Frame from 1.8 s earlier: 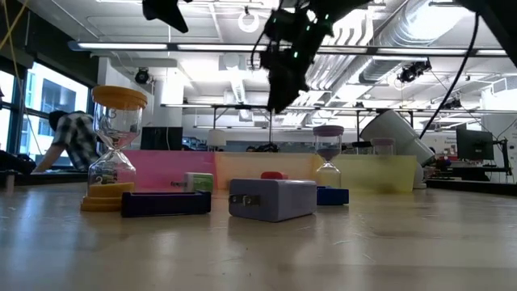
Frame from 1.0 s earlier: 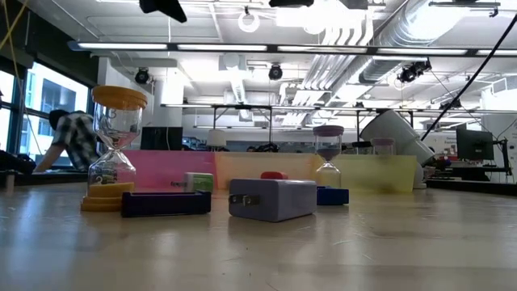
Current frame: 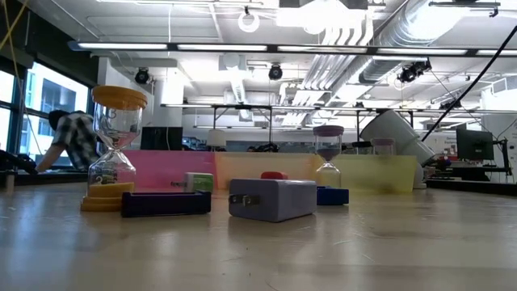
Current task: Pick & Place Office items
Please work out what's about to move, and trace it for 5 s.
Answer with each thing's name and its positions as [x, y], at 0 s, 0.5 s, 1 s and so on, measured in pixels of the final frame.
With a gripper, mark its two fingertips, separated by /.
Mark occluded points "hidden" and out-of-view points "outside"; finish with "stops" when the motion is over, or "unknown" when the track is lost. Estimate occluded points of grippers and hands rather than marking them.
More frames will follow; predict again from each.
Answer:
purple hourglass: [328, 162] [328, 162] [328, 162] [328, 162] [328, 162] [328, 162] [328, 162] [328, 162] [330, 158] [334, 97] [338, 99]
robot's left gripper: outside outside outside outside [187, 2]/outside [185, 7]/outside [179, 9]/outside [179, 10]/outside [178, 10]/outside [181, 11]/outside [182, 13]/outside
robot's right gripper: outside outside/[333, 13] [336, 29]/[347, 47] [346, 94]/[354, 98] [328, 107]/[342, 115] [316, 114]/[335, 123] [323, 150]/[339, 151] [324, 152]/[335, 154] [327, 149]/[334, 151] [336, 90]/[341, 95] [339, 93]/[345, 96]

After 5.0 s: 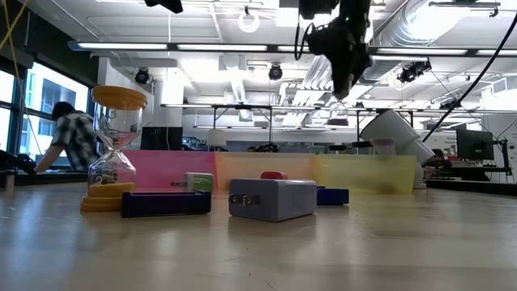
purple hourglass: [338, 99] [331, 119] [325, 141] [323, 154] [326, 155] [324, 157] [322, 164] stops
robot's left gripper: [182, 13]/outside [183, 21]/outside [172, 25]/outside [167, 24]/outside [167, 22]/outside [168, 23]/outside [172, 28]/outside [180, 31]/outside [185, 31]/outside [196, 62]/[196, 47] [199, 112]/[201, 106]
robot's right gripper: [339, 93]/[345, 96] [328, 115]/[336, 117] [321, 135]/[329, 137] [318, 148]/[326, 148] [320, 149]/[328, 149] [319, 152]/[327, 151] [317, 157]/[325, 157] [313, 149]/[330, 148] [308, 86]/[325, 95] [313, 19]/[324, 44] outside/[325, 21]

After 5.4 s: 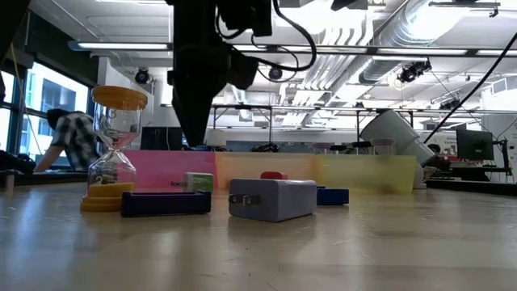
green and white eraser: [199, 185] [199, 185] [199, 185] [199, 185] [198, 185] [197, 185] [196, 185] [194, 175] [190, 149] [186, 123] [184, 144]
robot's left gripper: [194, 147]/[200, 145] [214, 148]/[231, 143] [198, 159]/[213, 158] [190, 172]/[203, 174] [194, 179]/[207, 181] [190, 193]/[203, 199] [188, 198]/[196, 201] [168, 168]/[171, 169] [170, 86]/[178, 83] [181, 121]/[190, 120] [182, 152]/[191, 152]
robot's right gripper: outside/[335, 11] outside/[339, 8] outside/[341, 6] outside/[341, 7] outside/[338, 4] outside/[337, 4] outside/[336, 3] outside/[335, 2] outside/[331, 7] outside/[324, 12] outside/[326, 15]

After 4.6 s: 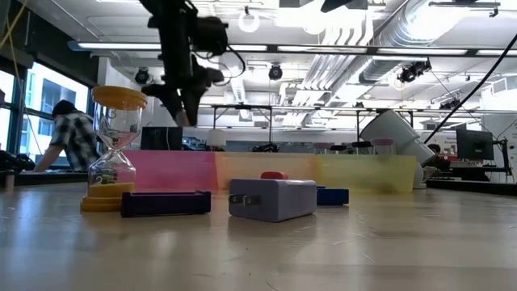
green and white eraser: [185, 118] [184, 150] [179, 171] [177, 177] [176, 179] hidden hidden hidden hidden hidden hidden
robot's left gripper: [183, 127]/[192, 125] [182, 157]/[190, 157] [182, 166]/[190, 166] [179, 166]/[189, 167] [179, 166]/[191, 167] [157, 136]/[165, 136] [168, 77]/[171, 64] [238, 83]/[250, 70] [242, 120]/[257, 107] [239, 126]/[266, 106] [255, 135]/[284, 118]
robot's right gripper: outside/[324, 13] outside/[326, 16] [326, 3]/[328, 30] outside/[325, 29] outside/[321, 26] outside/[317, 23] outside/[318, 23] outside/[318, 23] outside/[322, 14] stops

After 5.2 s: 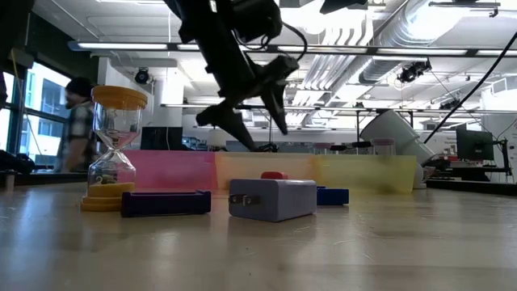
red eraser: [274, 184] [274, 184] [270, 184] [270, 184] [268, 183] [251, 161] [218, 102] [188, 106] [187, 131] [192, 151] [190, 164]
robot's left gripper: [254, 149]/[283, 134] [261, 167]/[291, 153] [255, 191]/[285, 181] [253, 192]/[278, 185] [253, 193]/[270, 188] [234, 179]/[250, 174] [211, 101]/[225, 94] [172, 110]/[185, 108] [182, 149]/[194, 148] [187, 153]/[199, 152] [187, 162]/[198, 161]

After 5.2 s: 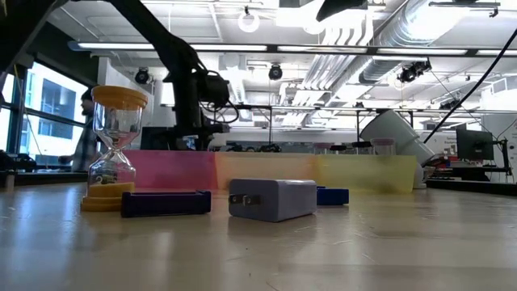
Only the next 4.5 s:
robot's left gripper: [187, 167]/[199, 166] [185, 167]/[199, 167] [183, 167]/[197, 167] [190, 156]/[203, 153] [179, 109]/[189, 102] [145, 52]/[150, 38] [139, 49]/[143, 23] [109, 65]/[125, 54] [112, 96]/[126, 91] [117, 107]/[121, 101]
robot's right gripper: outside/[318, 21] outside/[318, 22] outside/[319, 22] outside/[316, 20] outside/[315, 22] outside/[313, 20] outside/[312, 18] outside/[309, 16] stops

